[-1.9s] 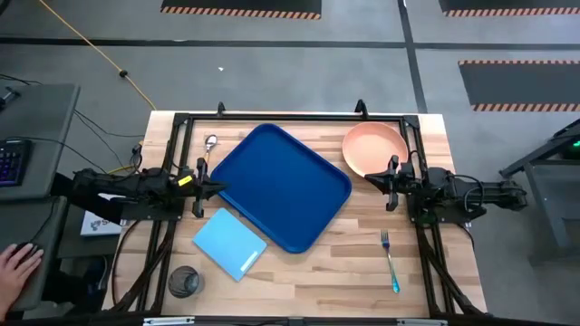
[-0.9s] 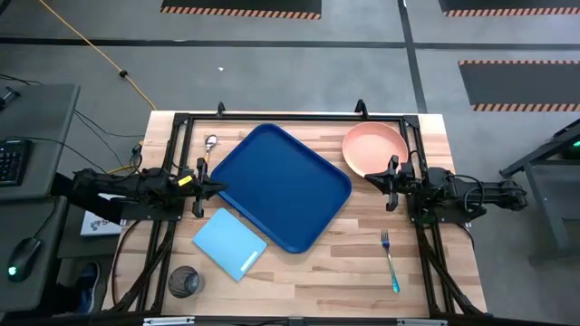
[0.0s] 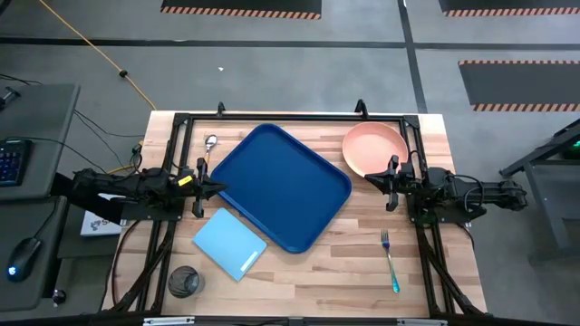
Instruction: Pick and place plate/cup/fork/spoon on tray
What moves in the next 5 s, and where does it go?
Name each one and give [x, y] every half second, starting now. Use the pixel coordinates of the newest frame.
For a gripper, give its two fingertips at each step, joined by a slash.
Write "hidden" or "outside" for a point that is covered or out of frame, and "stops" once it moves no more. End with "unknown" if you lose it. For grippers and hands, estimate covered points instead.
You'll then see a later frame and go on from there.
pink plate: [374, 150] [374, 150] [374, 150] [374, 150] [374, 150] [374, 150] [374, 150] [374, 150] [375, 147] [364, 138] [314, 148]
robot's right gripper: [365, 177]/[365, 177] [365, 177]/[365, 177] [365, 177]/[365, 177] [365, 176]/[365, 176] [385, 147]/[385, 147] [358, 144]/[358, 144] [347, 147]/[347, 147] [338, 148]/[346, 145] [337, 151]/[345, 148] [338, 146]/[339, 146] [289, 170]/[290, 170]

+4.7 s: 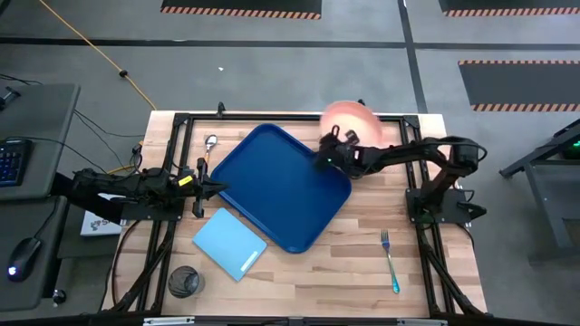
pink plate: [352, 129] [288, 161] [282, 185] stops
robot's left gripper: [229, 186]/[229, 186] [229, 186]/[229, 186] [229, 186]/[229, 186] [229, 186]/[229, 186] [229, 186]/[229, 186] [229, 186]/[229, 186] [229, 186]/[229, 186] [220, 178]/[220, 178] [241, 202]/[237, 215] [221, 251]/[216, 264] [212, 270]/[208, 282]
robot's right gripper: [323, 144]/[323, 144] [282, 194]/[282, 194] [281, 216]/[281, 216] [281, 218]/[281, 216] [285, 209]/[285, 199] [312, 194]/[314, 184] [319, 183]/[322, 172] stops

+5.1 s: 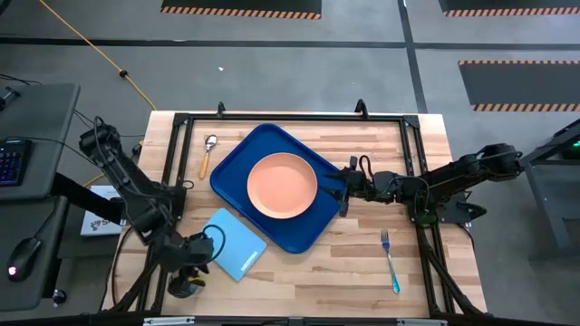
clear gray cup: [186, 282] [186, 282] [186, 282] [186, 282] [186, 281] [187, 281] [210, 254] [243, 179] [262, 133] stops
robot's left gripper: [208, 274]/[204, 285] [203, 266]/[200, 275] [197, 269]/[195, 276] [196, 266]/[194, 273] [196, 268]/[194, 274] [197, 266]/[196, 270] [213, 238]/[213, 238] [254, 141]/[254, 141] [257, 125]/[257, 125] [257, 129]/[257, 129] [258, 130]/[259, 131]

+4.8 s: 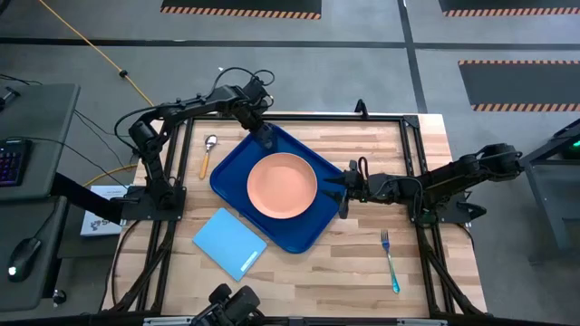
iridescent blue fork: [391, 262] [391, 262] [391, 262] [391, 262] [391, 262] [391, 262] [391, 262] [391, 262] [391, 262] [391, 262] [376, 251]
robot's left gripper: [258, 131]/[258, 131] [258, 129]/[260, 132] [261, 125]/[266, 131] [260, 104]/[266, 110] [265, 123]/[268, 133] [252, 151]/[252, 162] stops
robot's right gripper: [320, 190]/[322, 180] [320, 190]/[322, 180] [320, 190]/[322, 180] [320, 191]/[322, 181] [320, 190]/[322, 180] [319, 189]/[322, 179] [344, 206]/[349, 198] [383, 242]/[391, 235] [384, 257]/[394, 253] [384, 256]/[392, 253] [389, 254]/[390, 254]

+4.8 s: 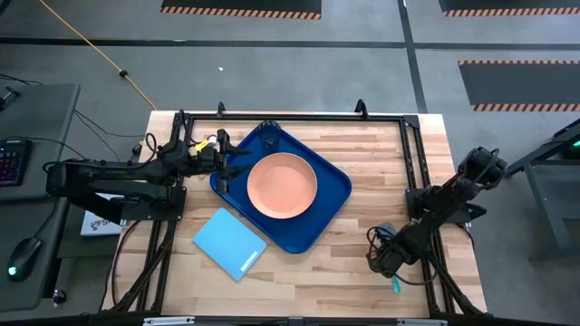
iridescent blue fork: [391, 262] [354, 235] [317, 209] [281, 182] [278, 181] [275, 181] [274, 180] [273, 178] [267, 172] [266, 192] [264, 210]
robot's left gripper: [253, 152]/[254, 164] [253, 152]/[254, 164] [259, 171]/[257, 183] [272, 170]/[270, 182] [278, 172]/[276, 188] [279, 179]/[277, 193] [279, 182]/[278, 184] [278, 178]/[278, 180] [270, 176]/[270, 177] [264, 203]/[264, 204] [261, 221]/[261, 222]
robot's right gripper: [388, 255]/[390, 254] [375, 243]/[375, 242] [325, 183]/[325, 183] [280, 182]/[280, 182] [276, 180]/[276, 180] [272, 179]/[272, 179] [273, 180]/[273, 180] [275, 180]/[276, 176] [284, 184]/[288, 169] [286, 186]/[288, 171] [285, 193]/[286, 178]

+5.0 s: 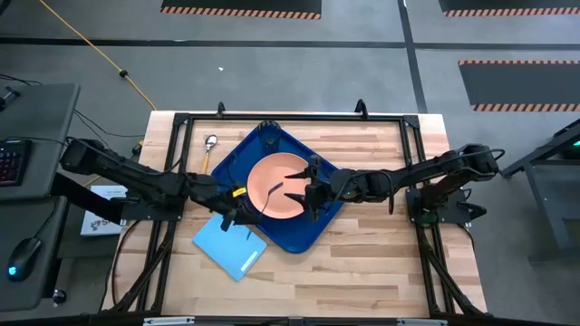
pink plate: [282, 186] [282, 186] [282, 186] [282, 186] [282, 186] [282, 186] [282, 186] [282, 186] [282, 182] [273, 174] [266, 170]
clear gray cup: [269, 136] [269, 136] [269, 136] [269, 136] [269, 136] [269, 136] [269, 136] [269, 136] [268, 134] [262, 128] [259, 125]
iridescent blue fork: [264, 210] [266, 214] [268, 217] [267, 219] [269, 211] [303, 205] [324, 203] [326, 200] [329, 192] [326, 174] [322, 179]
robot's left gripper: [261, 221]/[261, 222] [262, 223]/[262, 224] [264, 229]/[264, 230] [264, 230]/[264, 230] [267, 220]/[267, 223] [271, 203]/[269, 210] [276, 184]/[274, 195] [275, 177]/[273, 188] [268, 183]/[264, 194] stops
robot's right gripper: [285, 193]/[286, 178] [284, 194]/[284, 178] [284, 199]/[283, 184] [283, 196]/[283, 194] [284, 194]/[284, 194] [315, 188]/[315, 188] [347, 201]/[347, 201] [346, 189]/[346, 189] [359, 179]/[359, 179] [351, 158]/[351, 158] [354, 163]/[354, 163]

